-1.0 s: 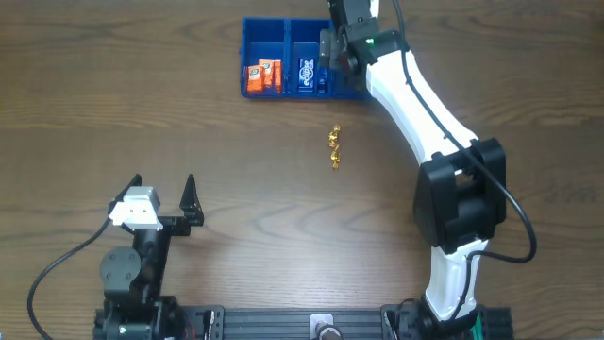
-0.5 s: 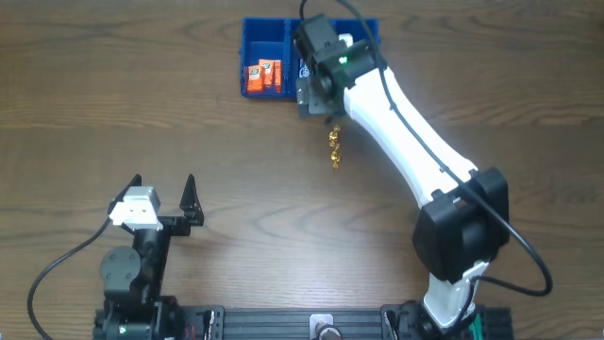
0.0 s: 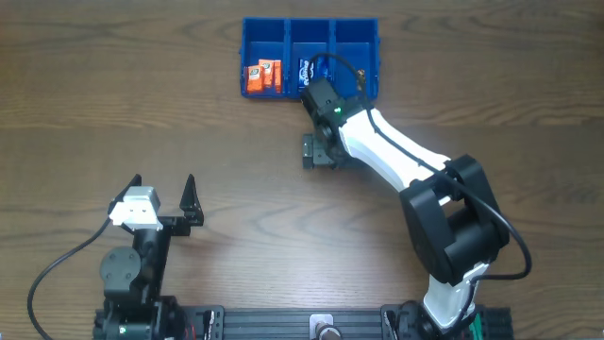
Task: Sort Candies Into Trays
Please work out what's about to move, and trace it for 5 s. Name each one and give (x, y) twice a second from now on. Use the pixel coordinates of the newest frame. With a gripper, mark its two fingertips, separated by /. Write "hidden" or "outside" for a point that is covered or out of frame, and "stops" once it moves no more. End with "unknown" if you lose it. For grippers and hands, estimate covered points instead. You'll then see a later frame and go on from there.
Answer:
robot's right gripper: (315, 159)/(357, 159) (313, 159)/(353, 161) (326, 157)/(340, 158) (333, 158)/(339, 158) (346, 84)/(353, 84) (354, 44)/(361, 44) (335, 46)/(377, 46) (326, 87)/(371, 85) (312, 124)/(354, 123) (309, 133)/(349, 134) (325, 135)/(338, 136)

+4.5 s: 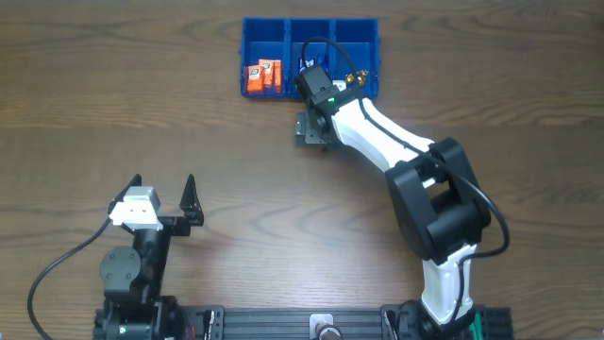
robot's right gripper: (309, 133)/(349, 134) (325, 135)/(338, 136) (331, 138)/(338, 138) (352, 27)/(361, 28) (358, 44)/(366, 44) (338, 43)/(383, 44) (367, 33)/(419, 34) (440, 114)/(494, 124) (435, 154)/(486, 162) (431, 166)/(482, 170) (424, 172)/(476, 173)

